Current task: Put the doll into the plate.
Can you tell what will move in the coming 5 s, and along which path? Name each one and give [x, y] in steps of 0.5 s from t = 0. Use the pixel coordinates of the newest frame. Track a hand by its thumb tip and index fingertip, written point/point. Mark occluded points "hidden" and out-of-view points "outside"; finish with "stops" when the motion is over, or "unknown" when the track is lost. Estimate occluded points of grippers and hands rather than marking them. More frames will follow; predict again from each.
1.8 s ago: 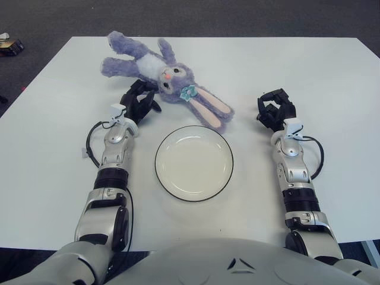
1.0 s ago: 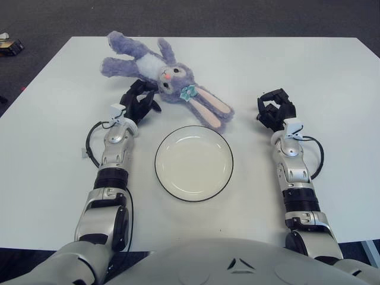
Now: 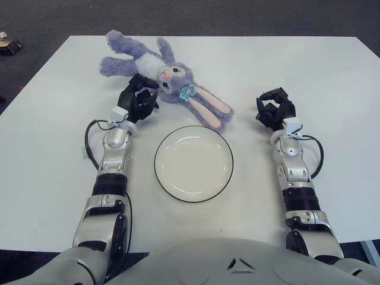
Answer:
hand on the left: [157, 93]/[159, 86] [167, 99]/[167, 85] [170, 94]/[170, 68] [170, 87]/[170, 59] [169, 79]/[171, 50] [169, 71]/[172, 41] [159, 70]/[174, 31] [151, 71]/[174, 27] [145, 74]/[169, 31] [142, 77]/[166, 36] [142, 79]/[163, 38]

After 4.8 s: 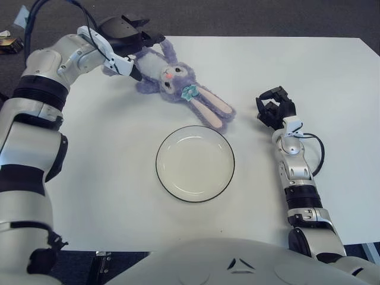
hand on the left: [141, 80]/[164, 39] [143, 79]/[162, 38] [146, 78]/[159, 37] [148, 77]/[159, 36] [150, 76]/[159, 34] [155, 80]/[163, 39] [159, 85]/[168, 46] [160, 86]/[168, 48] [161, 89]/[170, 51] stops

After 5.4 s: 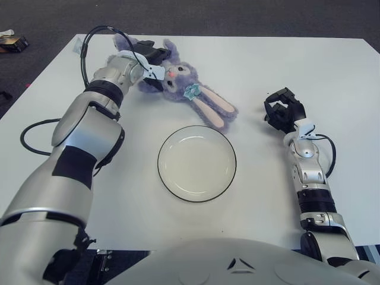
purple plush rabbit doll: [170, 78] [170, 79] [170, 79] [170, 80] [170, 80] [171, 80] [171, 80] [173, 81] [176, 82] stops
hand on the left: [163, 90]/[171, 53] [161, 93]/[170, 56] [161, 94]/[170, 57] [160, 95]/[168, 59] [161, 95]/[167, 59] [162, 95]/[168, 59] [162, 95]/[169, 59] [164, 95]/[170, 60] stops

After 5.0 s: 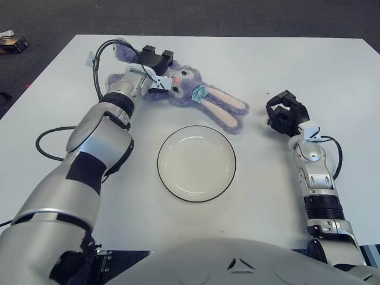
purple plush rabbit doll: [178, 84] [179, 83] [181, 83] [185, 82] [195, 81] [204, 82] [212, 83] [216, 86] stops
hand on the left: [167, 91]/[172, 61] [169, 90]/[172, 61] [171, 88]/[171, 61] [174, 87]/[173, 61] [182, 86]/[180, 61] [191, 86]/[189, 63] [198, 87]/[196, 64] [201, 88]/[200, 65] stops
hand on the right: [267, 106]/[268, 103] [267, 106]/[269, 103] [268, 106]/[269, 103] [268, 106]/[269, 103] [270, 106]/[272, 103] [271, 101]/[277, 93] [269, 74]/[278, 66] [252, 59]/[265, 43] [243, 65]/[254, 45] [237, 75]/[244, 52] [231, 85]/[234, 60]

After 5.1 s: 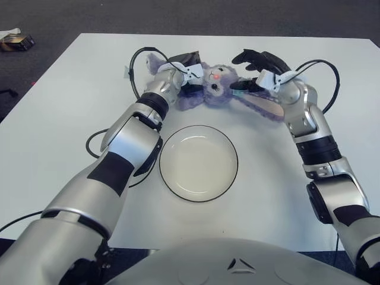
hand on the right: [230, 87]/[232, 62] [232, 91]/[235, 66] [233, 96]/[238, 70] [235, 101]/[242, 74] [232, 100]/[241, 74] [233, 99]/[243, 75] [236, 96]/[245, 75] [238, 96]/[246, 74] [241, 96]/[246, 74] [241, 95]/[247, 72] [241, 92]/[247, 68]

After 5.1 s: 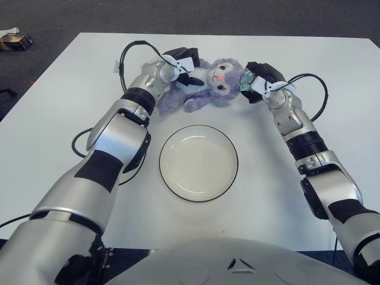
hand on the left: [204, 84]/[199, 65] [200, 84]/[196, 64] [191, 90]/[195, 65] [185, 96]/[194, 65] [186, 96]/[194, 65] [186, 97]/[194, 65] [188, 97]/[194, 65] [190, 97]/[192, 66] [190, 95]/[190, 67] stops
hand on the right: [241, 91]/[247, 67] [242, 90]/[247, 64] [244, 90]/[249, 65] [245, 91]/[250, 65] [247, 91]/[251, 64] [249, 90]/[253, 64] [250, 90]/[255, 64] stops

